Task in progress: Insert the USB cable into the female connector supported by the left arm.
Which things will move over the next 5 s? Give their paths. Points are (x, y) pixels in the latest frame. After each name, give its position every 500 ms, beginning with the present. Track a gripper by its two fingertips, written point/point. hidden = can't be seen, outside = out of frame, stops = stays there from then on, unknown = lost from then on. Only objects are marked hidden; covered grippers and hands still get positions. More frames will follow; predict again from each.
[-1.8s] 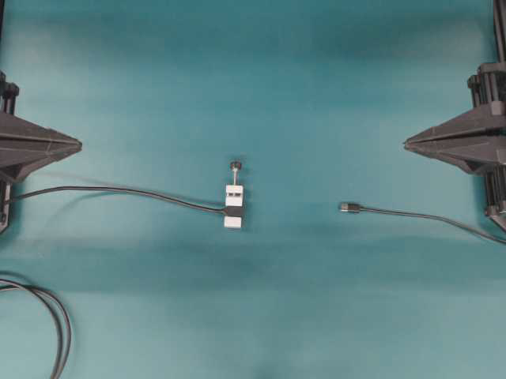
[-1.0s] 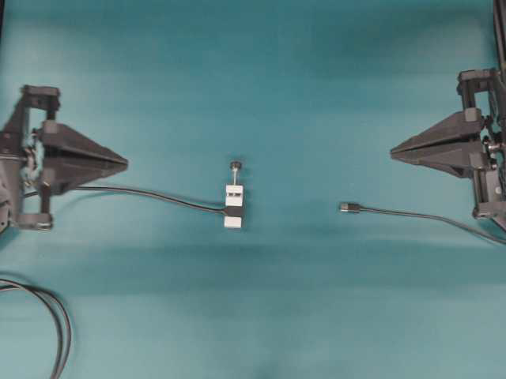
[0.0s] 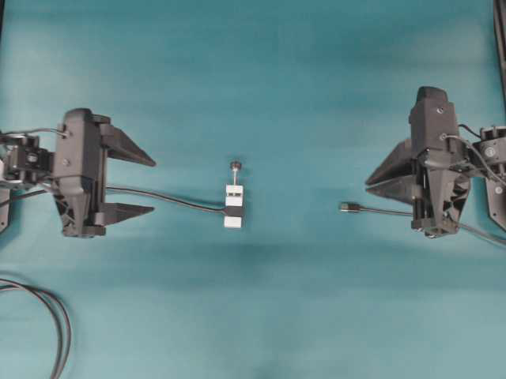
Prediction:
robot's left gripper: (153, 158)/(151, 213) (190, 162)/(187, 215) (207, 166)/(204, 219) (207, 179)/(203, 229) (196, 183)/(193, 232) (204, 184)/(201, 232) (215, 177)/(214, 225) (222, 177)/(221, 225) (221, 177)/(221, 224) (224, 178)/(223, 225) (228, 179)/(228, 226)
robot's right gripper: (365, 194)/(366, 176) (364, 210)/(367, 176) (357, 218)/(362, 186) (350, 218)/(355, 190) (352, 215)/(354, 199) (336, 216)/(337, 200) (305, 215)/(306, 198) (277, 210)/(278, 194) (267, 219)/(267, 203) (260, 225)/(259, 210) (260, 224)/(259, 209)

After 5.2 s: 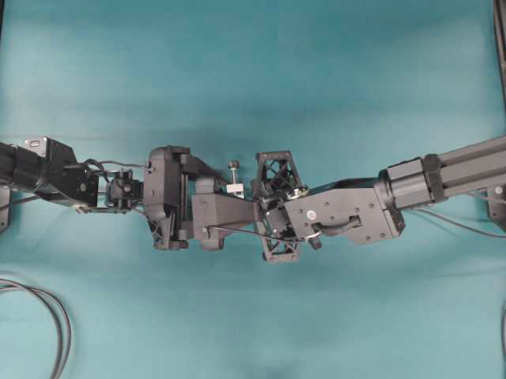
robot's left gripper: (228, 179)/(228, 227) (228, 180)/(227, 227) (228, 180)/(227, 227) (227, 181)/(227, 228) (227, 182)/(227, 229) (227, 183)/(226, 230) (226, 184)/(225, 231) (225, 185)/(224, 232) (210, 189)/(208, 237) (186, 186)/(184, 235) (170, 179)/(168, 230)
robot's right gripper: (258, 213)/(257, 198) (258, 212)/(256, 197) (258, 217)/(257, 202) (257, 219)/(256, 205) (253, 219)/(251, 205) (242, 221)/(241, 207) (234, 224)/(233, 210) (233, 226)/(231, 211) (264, 242)/(262, 198) (290, 246)/(293, 200) (282, 226)/(290, 182)

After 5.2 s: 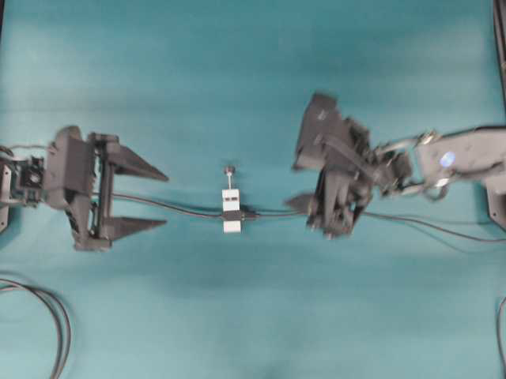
robot's left gripper: (166, 172)/(164, 225) (104, 135)/(104, 192) (81, 156)/(77, 212) (77, 159)/(74, 212) stops
robot's right gripper: (283, 205)/(293, 161) (351, 195)/(350, 146) (385, 197)/(382, 152) (396, 199)/(392, 154) (420, 189)/(419, 144) (423, 185)/(423, 140) stops

